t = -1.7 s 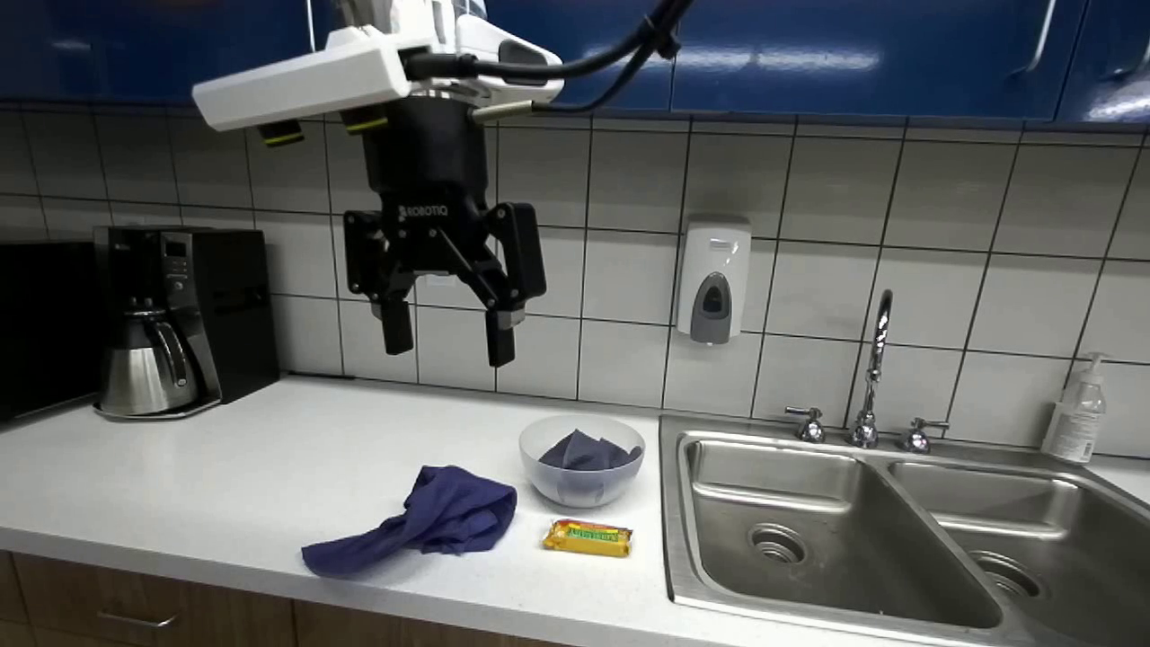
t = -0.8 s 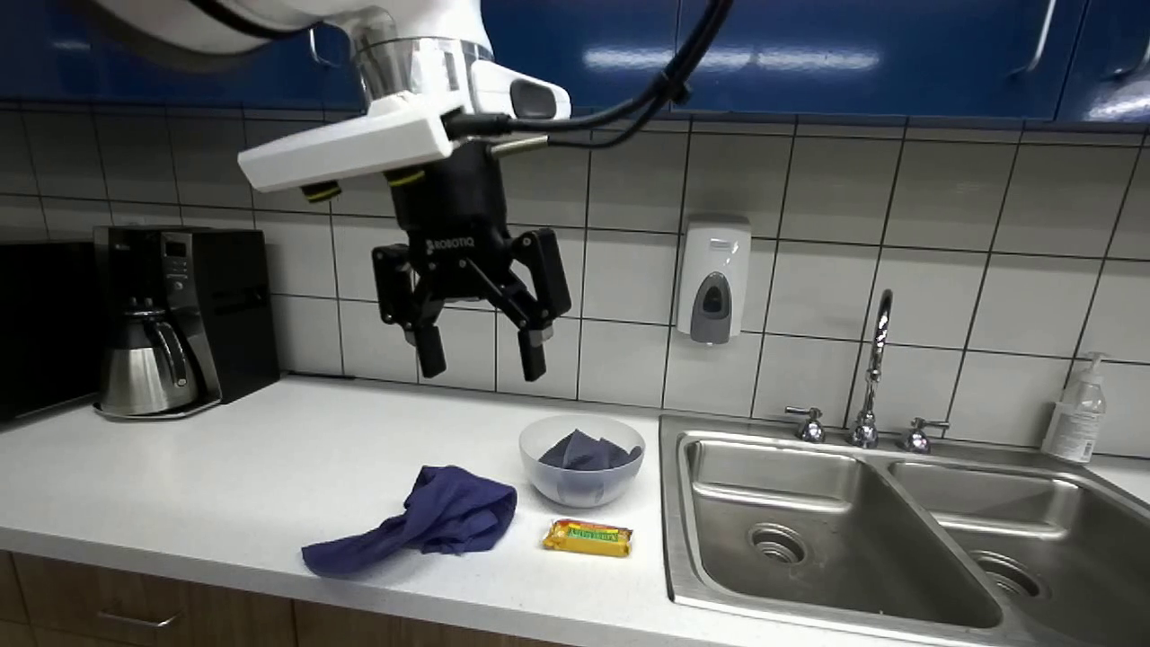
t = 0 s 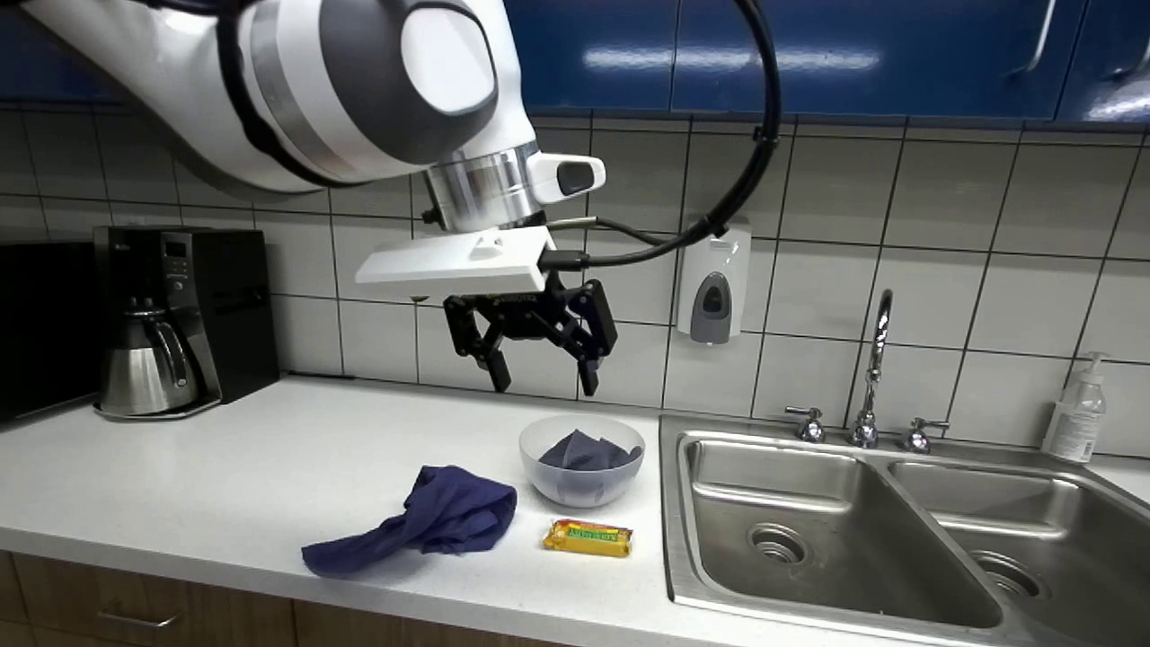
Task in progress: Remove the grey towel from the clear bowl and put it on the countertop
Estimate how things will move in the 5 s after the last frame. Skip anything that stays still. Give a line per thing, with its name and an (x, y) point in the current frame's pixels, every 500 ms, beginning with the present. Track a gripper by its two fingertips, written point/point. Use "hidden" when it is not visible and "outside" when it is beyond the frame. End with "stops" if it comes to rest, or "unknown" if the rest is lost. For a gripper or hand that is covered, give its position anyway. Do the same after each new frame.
gripper: (591, 388)/(508, 390) (615, 412)/(536, 409) (607, 412)/(535, 408) (620, 422)/(553, 419) (623, 435)/(562, 432) (604, 439)/(547, 436) (609, 458)/(553, 457) (605, 468)/(550, 468) (595, 475)/(569, 474) (590, 476)/(584, 476) (590, 456)/(584, 456)

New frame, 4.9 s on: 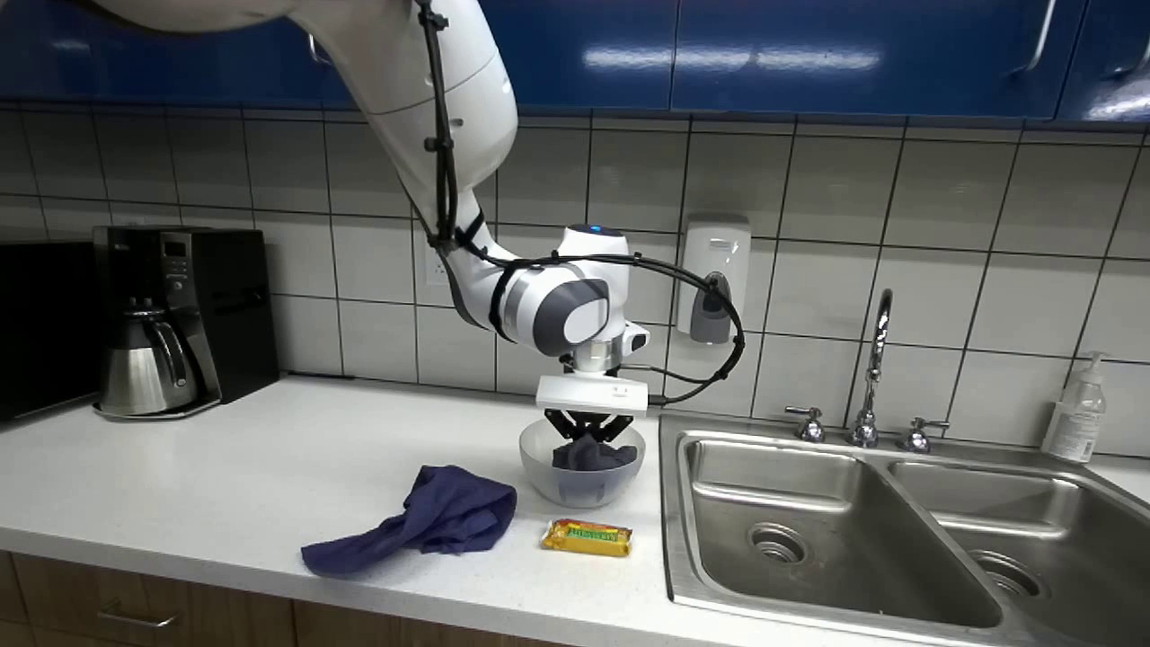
grey towel: (589, 467) (584, 447) (577, 422) (527, 413) (476, 403) (426, 395) (379, 416) (339, 438) (336, 457) (337, 469) (338, 480)
gripper: (591, 460)/(585, 460) (586, 433)/(579, 433) (578, 400)/(571, 400) (544, 367)/(537, 368) (487, 356)/(480, 357) (431, 363)/(424, 364) (380, 388)/(373, 389) (343, 407)/(335, 408) (340, 422)/(333, 423) (355, 430)/(332, 434) (379, 411)/(323, 421)

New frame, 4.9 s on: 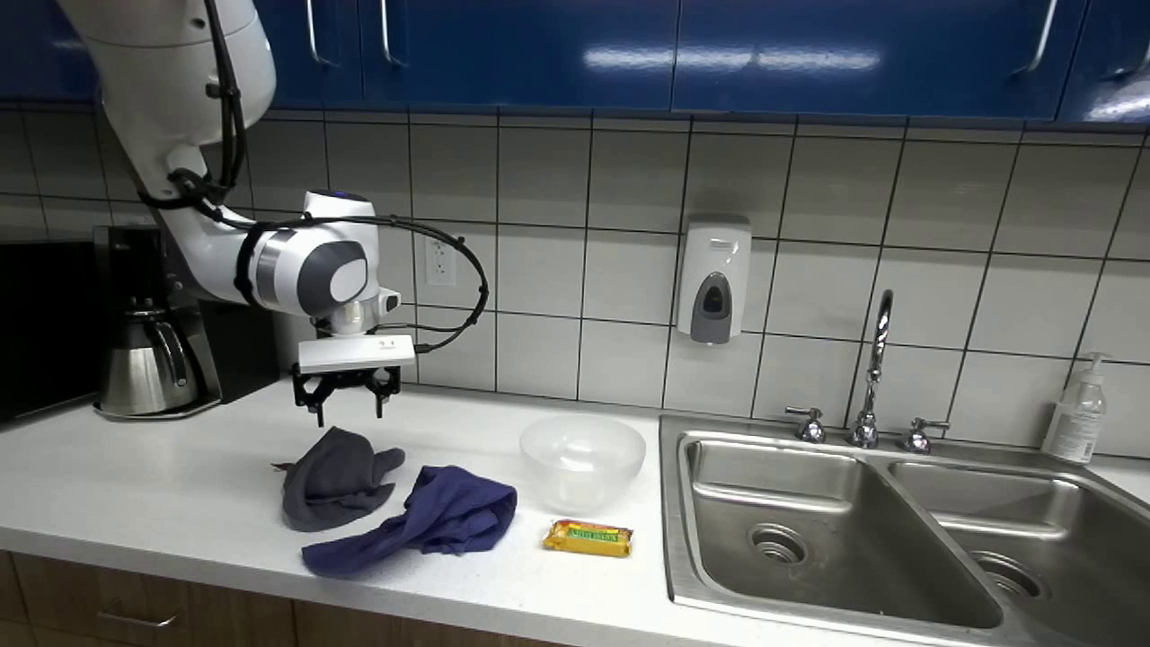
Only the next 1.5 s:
gripper: (376, 414)/(324, 424) (381, 378)/(319, 386) (415, 352)/(349, 357) (473, 364)/(404, 364)

